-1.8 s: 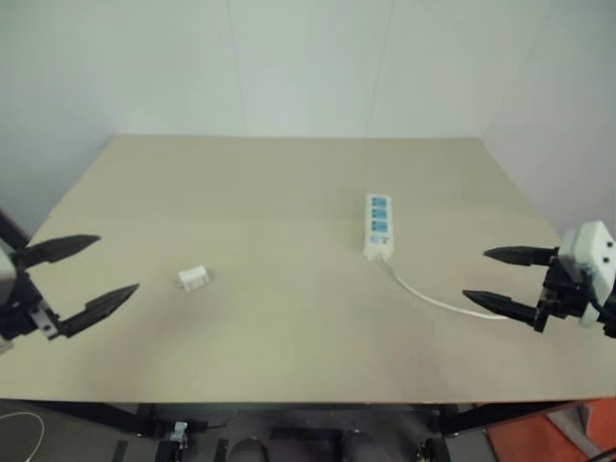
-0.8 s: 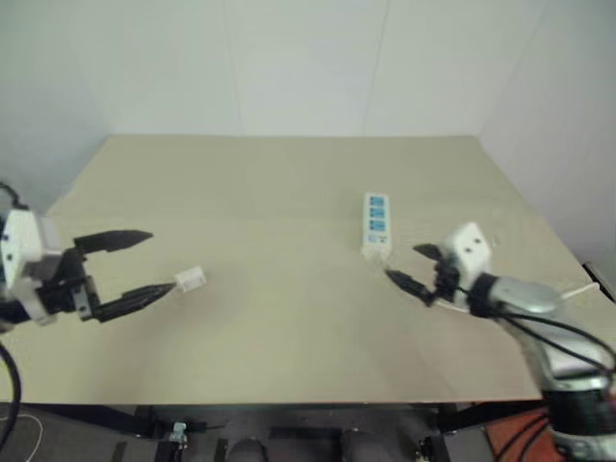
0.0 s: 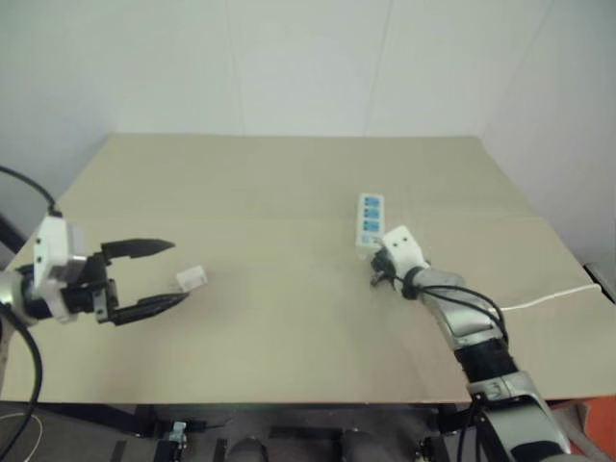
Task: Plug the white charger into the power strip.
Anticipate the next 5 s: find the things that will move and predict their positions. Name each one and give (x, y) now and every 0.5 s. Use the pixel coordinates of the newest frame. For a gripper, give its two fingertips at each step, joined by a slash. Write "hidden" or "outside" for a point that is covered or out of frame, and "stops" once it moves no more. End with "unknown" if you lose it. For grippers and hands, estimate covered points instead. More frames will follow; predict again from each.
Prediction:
white power strip with blue sockets: (370, 226) (330, 265) (325, 273) (324, 273) (324, 273) (319, 274) (315, 274) (307, 295) (295, 311) (290, 313) (286, 311)
white charger: (192, 278) (192, 278) (192, 278) (192, 278) (192, 278) (190, 279) (187, 280) (186, 281) (185, 281) (181, 282) (177, 284)
left gripper: (176, 244)/(191, 293) (174, 244)/(189, 292) (174, 242)/(189, 291) (176, 242)/(190, 291) (177, 242)/(192, 291) (177, 242)/(192, 291) (177, 241)/(192, 290) (176, 239)/(190, 289) (173, 235)/(183, 285) (173, 215)/(171, 255) (177, 237)/(185, 269)
right gripper: (378, 253)/(371, 260) (364, 295)/(357, 300) (367, 291)/(363, 304) (360, 282)/(347, 301) (354, 274)/(330, 297) (345, 270)/(321, 293) (340, 269)/(317, 291) (331, 283)/(318, 314) (319, 293)/(313, 329) (312, 292)/(307, 328) (308, 292)/(304, 328)

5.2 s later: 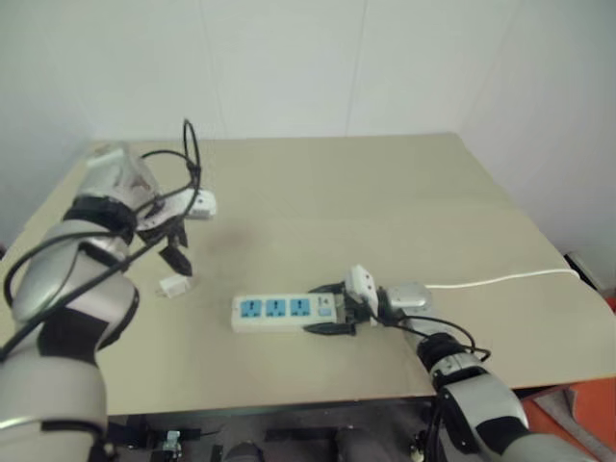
white charger: (175, 285) (175, 285) (175, 285) (187, 266) (248, 208) (269, 246) (290, 284) (299, 292) (303, 298) stops
left gripper: (179, 245)/(191, 275) (167, 272)/(191, 298) (168, 277)/(194, 294) (185, 259)/(205, 270) (261, 192)/(265, 205) (283, 230)/(284, 245) (306, 268)/(303, 284) (314, 278)/(311, 294) (318, 285)/(316, 300) stops

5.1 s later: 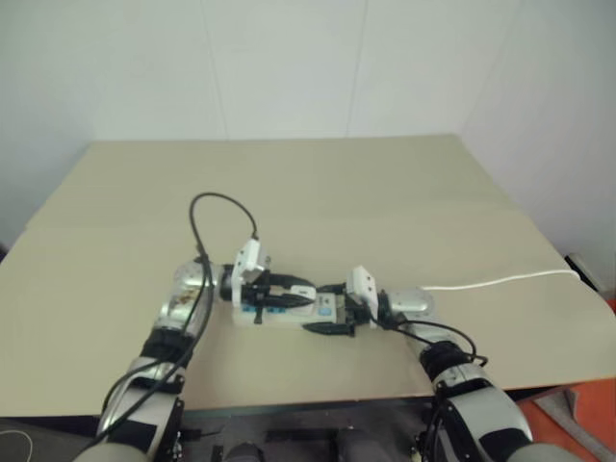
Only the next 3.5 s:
left gripper: (317, 287)/(315, 302) (315, 289)/(314, 305) (314, 290)/(312, 306) (310, 291)/(310, 313) (300, 283)/(301, 316) (275, 268)/(278, 306) (231, 263)/(238, 302) (193, 269)/(206, 309)
right gripper: (309, 291)/(301, 326) (309, 291)/(301, 326) (309, 291)/(300, 326) (309, 292)/(301, 327) (309, 292)/(301, 327) (323, 291)/(316, 327) (360, 289)/(354, 327) (394, 284)/(388, 322)

